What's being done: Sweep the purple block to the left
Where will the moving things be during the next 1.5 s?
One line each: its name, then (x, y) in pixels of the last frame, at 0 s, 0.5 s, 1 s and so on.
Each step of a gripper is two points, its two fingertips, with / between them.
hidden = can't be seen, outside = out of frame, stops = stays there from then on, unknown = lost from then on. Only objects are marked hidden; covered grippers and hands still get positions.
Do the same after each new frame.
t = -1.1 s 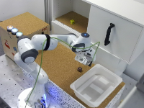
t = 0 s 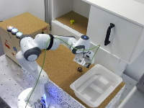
gripper: (85, 66)/(84, 60) (85, 67)/(84, 64) (85, 68)/(85, 68) (84, 69)/(84, 69)

